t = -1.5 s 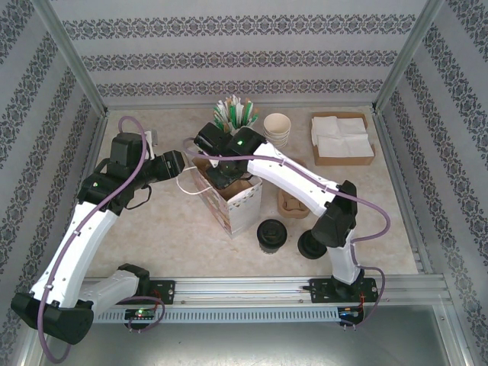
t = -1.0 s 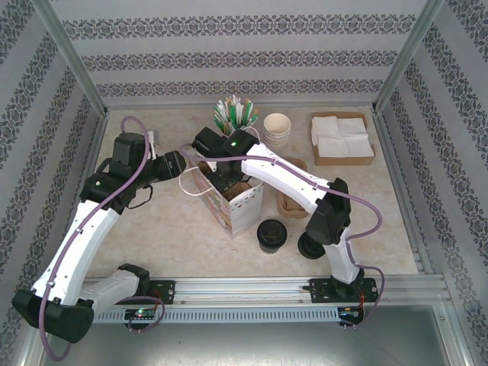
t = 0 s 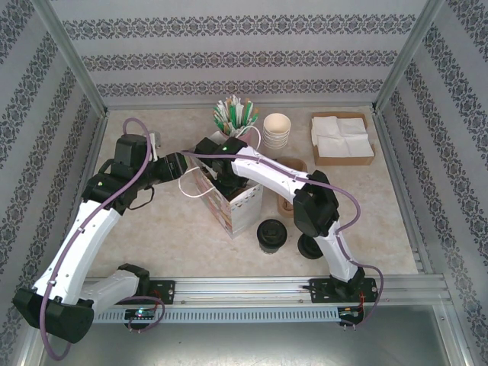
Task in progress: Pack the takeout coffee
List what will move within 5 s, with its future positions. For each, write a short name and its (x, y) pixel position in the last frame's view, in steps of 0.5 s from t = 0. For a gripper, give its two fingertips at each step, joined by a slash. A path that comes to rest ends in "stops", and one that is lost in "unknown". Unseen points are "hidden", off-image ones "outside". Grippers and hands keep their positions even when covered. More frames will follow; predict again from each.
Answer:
robot's right gripper: (225, 197)/(231, 192) (226, 205)/(232, 200) (225, 206)/(234, 201) (217, 196)/(232, 188) (211, 179)/(228, 170) (212, 159)/(231, 149) (257, 181)/(278, 168) (275, 233)/(296, 218) (265, 239)/(286, 224) (265, 240)/(285, 225) (265, 238)/(282, 226)

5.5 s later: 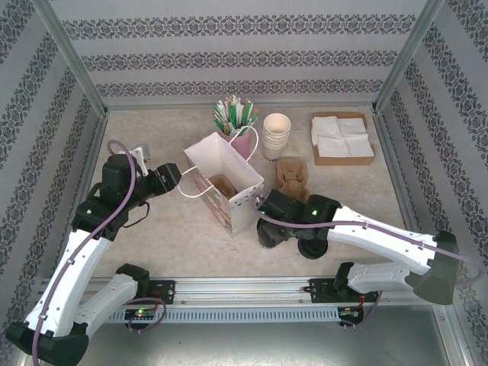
coffee cup with black lid: (271, 231) (277, 210) (278, 172) (226, 159) (228, 175) (233, 188) (236, 191) (236, 191) (236, 193) (236, 195) (237, 197)
robot's left gripper: (163, 176)/(178, 170) (163, 174)/(179, 168) (161, 160)/(178, 155) (163, 144)/(176, 141) (172, 148)/(183, 144) (177, 155)/(187, 150) (176, 159)/(186, 154) (173, 156)/(186, 150) stops
robot's right gripper: (266, 234)/(282, 223) (277, 216)/(294, 204) (278, 182)/(297, 167) (221, 161)/(239, 147) (223, 174)/(239, 160) (224, 187)/(239, 174) (228, 194)/(242, 181) (228, 194)/(242, 182) (226, 196)/(240, 185) (226, 200)/(240, 189) (227, 203)/(241, 192)

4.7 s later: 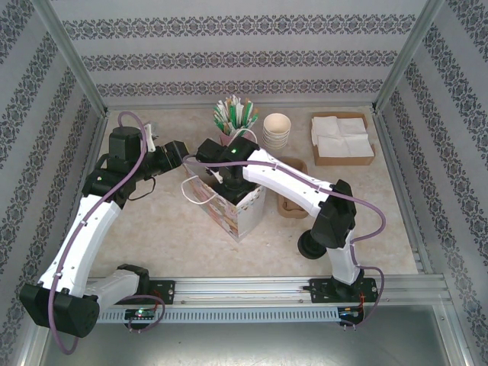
coffee cup with black lid: (236, 196) (237, 198) (237, 201) (237, 204) (237, 205) (236, 206) stops
robot's left gripper: (173, 156)/(187, 150) (173, 152)/(189, 147) (181, 157)/(198, 156) (180, 160)/(198, 159) (182, 160)/(199, 159) (182, 160)/(199, 159) (182, 158)/(198, 157) (176, 152)/(193, 150) (169, 146)/(185, 144) (173, 149)/(186, 147) (176, 150)/(189, 148)
robot's right gripper: (227, 202)/(241, 192) (228, 203)/(242, 193) (231, 207)/(245, 196) (232, 212)/(246, 201) (232, 213)/(246, 203) (230, 212)/(244, 200) (219, 203)/(240, 188) (216, 178)/(240, 162) (266, 105)/(286, 100) (261, 109)/(270, 109) (253, 109)/(261, 110)

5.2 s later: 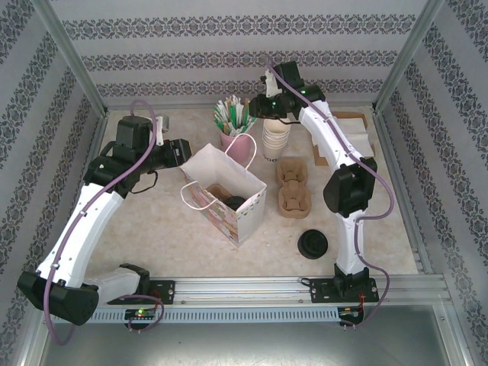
green wrapped straw: (243, 127) (244, 126) (244, 126) (251, 118) (274, 124) (277, 138) (285, 136) (237, 159) (224, 186) (233, 194) (234, 194)
robot's left gripper: (177, 151)/(189, 149) (177, 151)/(189, 149) (177, 151)/(189, 149) (177, 152)/(189, 150) (178, 156)/(190, 154) (182, 160)/(193, 158) stops
robot's right gripper: (252, 111)/(260, 112) (250, 116)/(256, 116) (254, 114)/(254, 114) (258, 97)/(258, 97) (301, 106)/(301, 106) (293, 144)/(293, 144) (315, 137)/(315, 137) (254, 148)/(254, 148) (226, 161)/(235, 157) (276, 122)/(292, 120) (331, 124)/(346, 131)

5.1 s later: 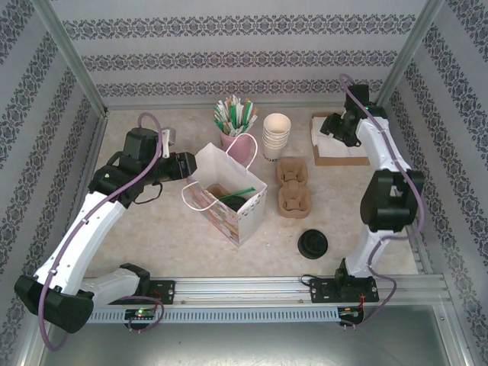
white paper napkin: (341, 136) (341, 136) (340, 136) (339, 136) (336, 96) (248, 104) (185, 161) (204, 168) (218, 170) (220, 174) (218, 179)
robot's right gripper: (327, 130)/(342, 138) (332, 122)/(345, 131) (334, 134)/(345, 142) (340, 138)/(340, 138) (347, 102)/(347, 102) (265, 115)/(266, 115) (198, 166)/(198, 166) (222, 169)/(222, 169) (236, 172)/(236, 172) (238, 171)/(238, 171) (231, 177)/(231, 177)

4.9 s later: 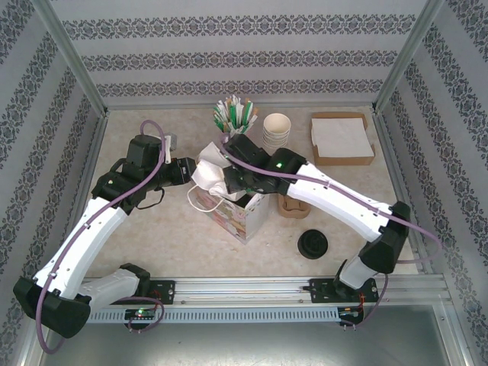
robot's left gripper: (184, 168)/(195, 167) (184, 169)/(196, 167) (183, 165)/(196, 164) (162, 152)/(187, 151) (121, 133)/(157, 127) (109, 158)/(139, 144) (123, 180)/(150, 169) (134, 176)/(160, 171) (138, 174)/(164, 172) stops
robot's right gripper: (233, 176)/(233, 176) (231, 181)/(232, 180) (221, 168)/(237, 162) (252, 155)/(278, 144) (321, 140)/(359, 140) (340, 168)/(371, 174) (332, 181)/(360, 187) (331, 175)/(359, 179) (323, 169)/(350, 172) stops

